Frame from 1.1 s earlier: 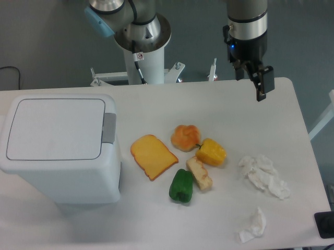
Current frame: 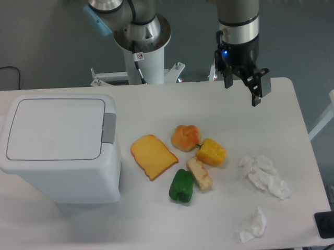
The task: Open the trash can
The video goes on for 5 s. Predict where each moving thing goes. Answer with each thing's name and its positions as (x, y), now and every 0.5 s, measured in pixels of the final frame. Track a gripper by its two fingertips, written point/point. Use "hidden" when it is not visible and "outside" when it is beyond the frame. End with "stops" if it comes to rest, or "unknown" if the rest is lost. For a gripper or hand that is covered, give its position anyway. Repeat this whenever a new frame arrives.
white trash can lid: (56, 129) (56, 129) (56, 129) (56, 129) (56, 129) (56, 129) (56, 129) (56, 129) (56, 129) (40, 123) (9, 111)
gripper: (256, 107)/(232, 90) (239, 111)/(207, 101) (209, 120)/(172, 116) (192, 123)/(153, 122) (177, 130)/(140, 131) (165, 132)/(128, 132) (158, 133)/(121, 132) (157, 133)/(121, 132) stops

